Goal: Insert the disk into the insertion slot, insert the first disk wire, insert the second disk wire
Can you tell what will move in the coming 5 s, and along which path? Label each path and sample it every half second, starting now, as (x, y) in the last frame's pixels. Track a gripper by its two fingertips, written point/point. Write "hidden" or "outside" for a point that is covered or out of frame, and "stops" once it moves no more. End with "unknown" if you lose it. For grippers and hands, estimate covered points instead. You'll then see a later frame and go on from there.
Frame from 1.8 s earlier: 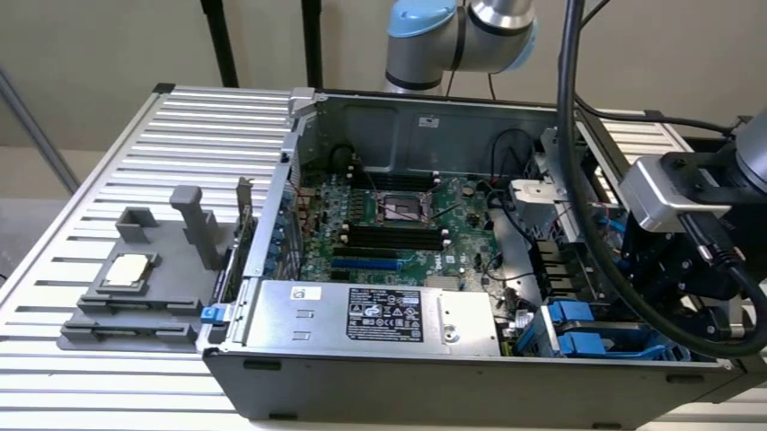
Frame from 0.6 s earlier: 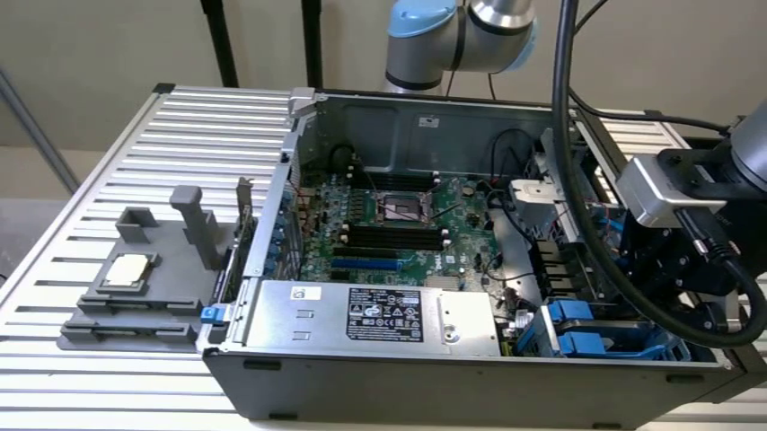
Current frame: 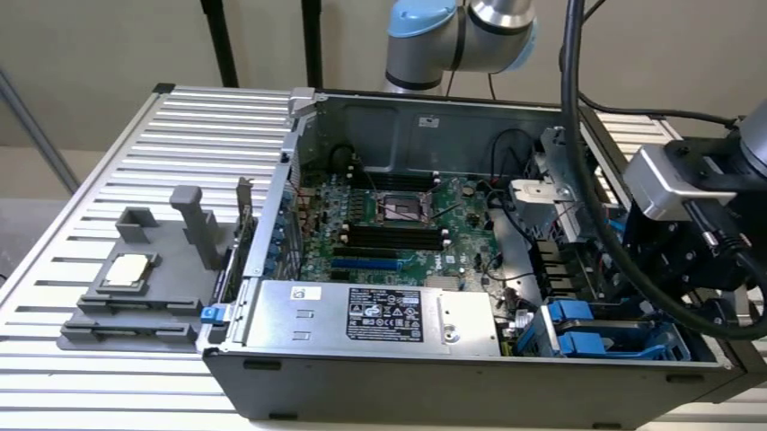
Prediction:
gripper: (624, 298)/(631, 313) (632, 289)/(639, 305) (638, 278)/(646, 294) (648, 264)/(656, 279) (641, 251)/(655, 274) (622, 235)/(638, 264) (618, 234)/(634, 261) (621, 239)/(638, 266) (623, 243)/(640, 269) (625, 247)/(643, 273) (627, 253)/(639, 271)

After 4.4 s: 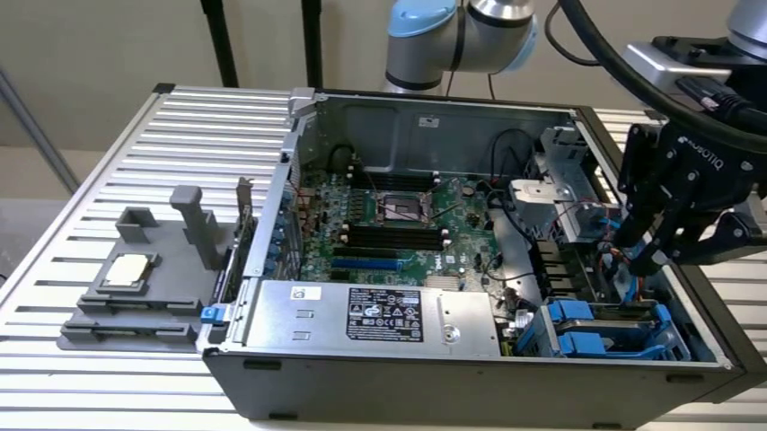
gripper: (625, 247)/(643, 273) (627, 253)/(639, 270) (630, 259)/(637, 269) (632, 264)/(636, 269) (630, 265)/(635, 270) (622, 272)/(626, 278) (621, 282)/(624, 288) (619, 289)/(623, 295) (618, 295)/(622, 301) (616, 299)/(619, 305) (612, 299)/(615, 305)

